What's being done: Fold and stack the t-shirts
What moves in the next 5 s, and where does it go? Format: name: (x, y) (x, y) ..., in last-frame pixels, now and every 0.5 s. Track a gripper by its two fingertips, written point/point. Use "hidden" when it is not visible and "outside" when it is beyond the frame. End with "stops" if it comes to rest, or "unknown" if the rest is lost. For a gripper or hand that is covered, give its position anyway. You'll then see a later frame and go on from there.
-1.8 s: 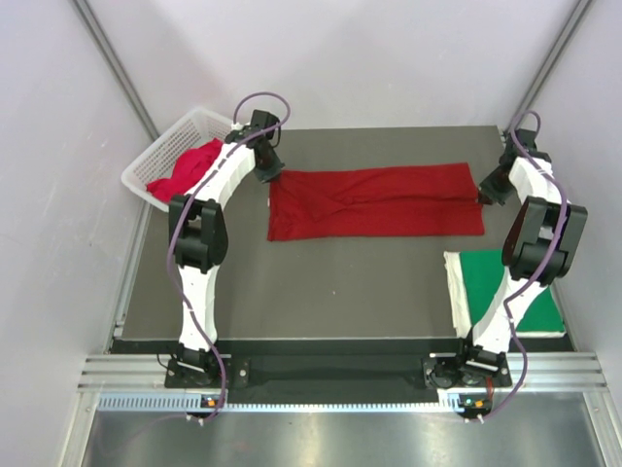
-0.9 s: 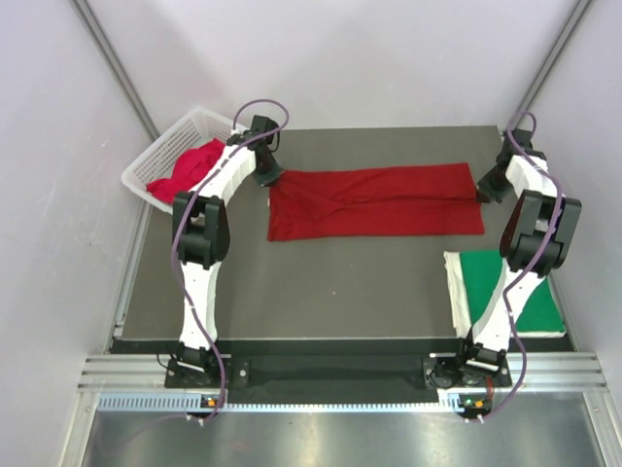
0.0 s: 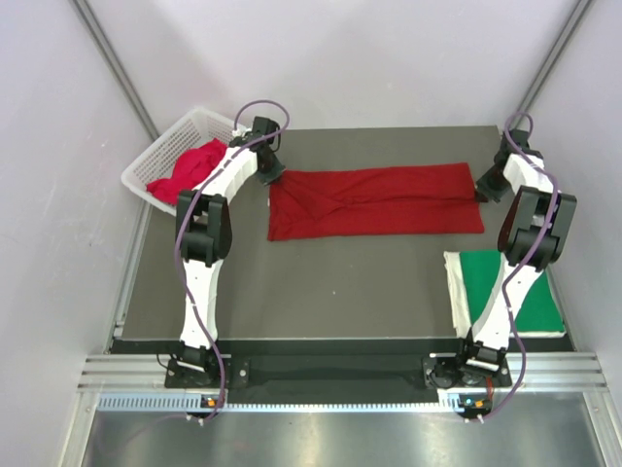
robot's left gripper: (276, 181)/(276, 181) (276, 181)/(284, 176) (270, 186)/(279, 182) (271, 235)/(281, 230) (266, 242)/(274, 235) (269, 240)/(272, 238) (267, 236)/(267, 236) (267, 236)/(267, 236) (264, 238)/(264, 238) (263, 238)/(263, 238) (272, 218)/(272, 218)
robot's right gripper: (478, 202)/(478, 202) (475, 199)/(480, 204) (412, 170)/(421, 172) (326, 190)/(335, 188) (313, 206)/(321, 200) (311, 213)/(318, 206) (314, 215)/(320, 208) (318, 211)/(320, 209) (335, 200)/(338, 197) (343, 191)/(349, 189) (317, 211)/(320, 208)

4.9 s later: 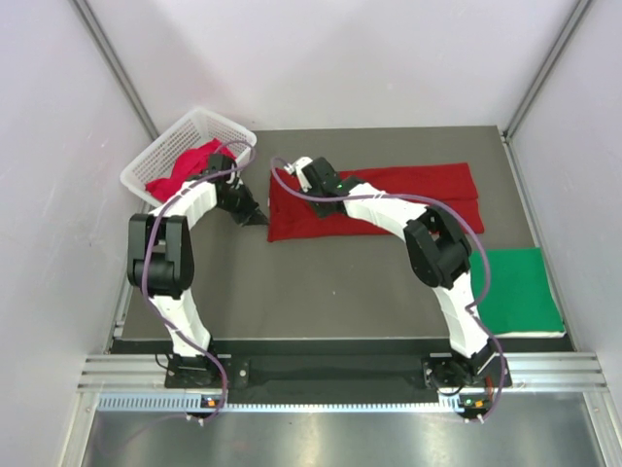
robot's left gripper: (269, 222)/(269, 222) (282, 223)/(282, 223) (276, 230)/(276, 230) (274, 231)/(274, 231) (274, 232)/(274, 232) (271, 233)/(271, 233) (269, 230)/(269, 230) (285, 222)/(285, 222) (280, 217)/(280, 217) (283, 185)/(285, 184) (294, 224)/(299, 216)
robot's right gripper: (320, 209)/(322, 207) (315, 214)/(320, 209) (319, 215)/(323, 211) (322, 205)/(322, 205) (342, 185)/(342, 185) (350, 187)/(357, 184) (385, 193)/(393, 192) (415, 213)/(423, 214) (435, 194)/(445, 196) (451, 180)/(462, 184) (447, 194)/(458, 198)

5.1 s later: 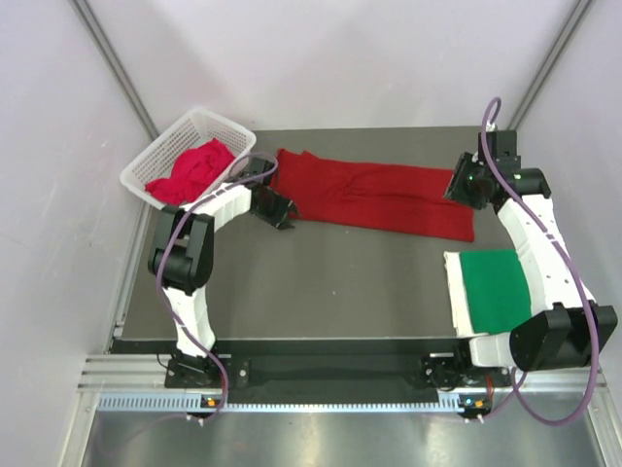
robot's left gripper: (294, 226)/(299, 217) (291, 222)/(294, 212) (291, 221)/(293, 213) (288, 213)/(288, 213) (276, 206)/(280, 200) (309, 215)/(316, 204) (287, 203)/(292, 194) (289, 196)/(295, 189) (294, 183)/(301, 176) (297, 179)/(305, 172) (306, 208)/(315, 199)
robot's right gripper: (447, 195)/(458, 199) (443, 209)/(454, 213) (442, 208)/(453, 212) (441, 209)/(452, 213) (439, 218)/(450, 222) (440, 213)/(452, 217) (426, 228)/(436, 230) (420, 237)/(430, 238) (415, 246)/(425, 247) (413, 225)/(423, 227) (414, 220)/(424, 222)

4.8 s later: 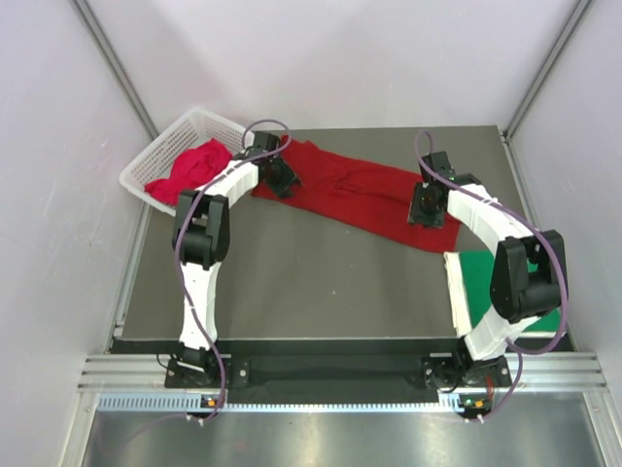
robot's left gripper: (295, 194)/(302, 187) (318, 218)/(327, 209) (284, 211)/(290, 200) (286, 194)/(286, 194) (283, 180)/(283, 180) (287, 191)/(292, 184) (280, 193)/(283, 184) (279, 198)/(284, 187) (284, 204)/(289, 193) (284, 207)/(288, 199) (288, 198)/(288, 198)
robot's right gripper: (413, 224)/(423, 226) (418, 215)/(429, 217) (416, 225)/(427, 227) (415, 227)/(426, 228) (417, 232)/(428, 233) (416, 246)/(428, 244) (417, 243)/(427, 235) (419, 247)/(428, 239) (426, 248)/(434, 240) (428, 246)/(433, 242) (426, 250)/(426, 250)

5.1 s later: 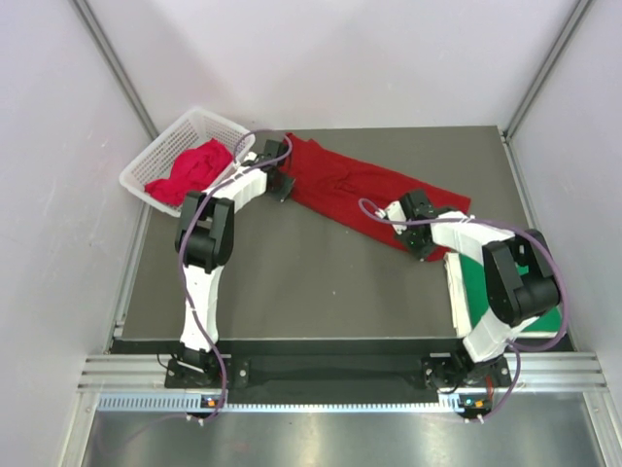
dark red t-shirt: (362, 197) (361, 205) (358, 215) (356, 223) (354, 228) stops
robot's left gripper: (288, 194)/(288, 194) (289, 187)/(289, 187) (291, 185)/(297, 179) (280, 183)/(286, 178) (281, 193)/(288, 188) (292, 190)/(298, 186) (292, 179)/(298, 176) (298, 166)/(305, 161) (300, 173)/(309, 167) (293, 183)/(303, 176) (291, 186)/(302, 180)
robot's right gripper: (421, 255)/(421, 255) (391, 266)/(391, 266) (367, 283)/(367, 283) (338, 298)/(338, 298) (322, 300)/(328, 295) (366, 209)/(375, 208) (380, 212)/(390, 212) (390, 211)/(399, 211) (380, 190)/(389, 190) (358, 175)/(368, 176) (351, 161)/(360, 163)

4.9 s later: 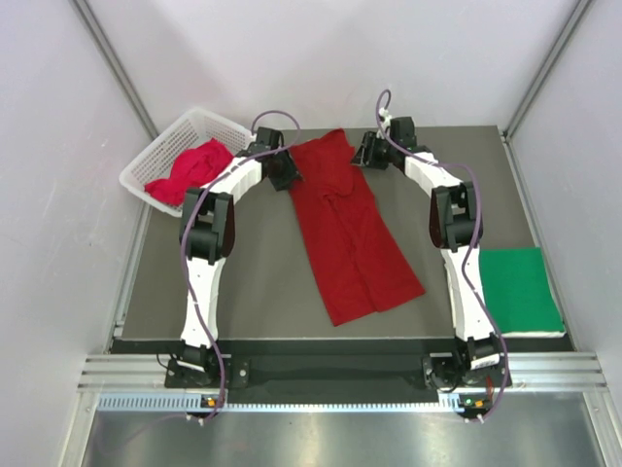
robot's left gripper: (292, 186)/(302, 180) (293, 184)/(302, 178) (300, 172)/(309, 167) (299, 172)/(309, 166) (294, 214)/(307, 208) (318, 287)/(331, 280) (319, 308)/(332, 301) (326, 305)/(326, 305) (317, 310)/(317, 310) (300, 317)/(312, 314) (304, 283)/(315, 278)
robot's right gripper: (351, 163)/(361, 164) (350, 160)/(352, 161) (361, 159)/(361, 159) (373, 156)/(373, 156) (389, 163)/(398, 167) (412, 251)/(425, 255) (418, 297)/(430, 299) (416, 292)/(423, 294) (405, 312)/(405, 312) (402, 306)/(412, 308) (393, 185)/(401, 188)

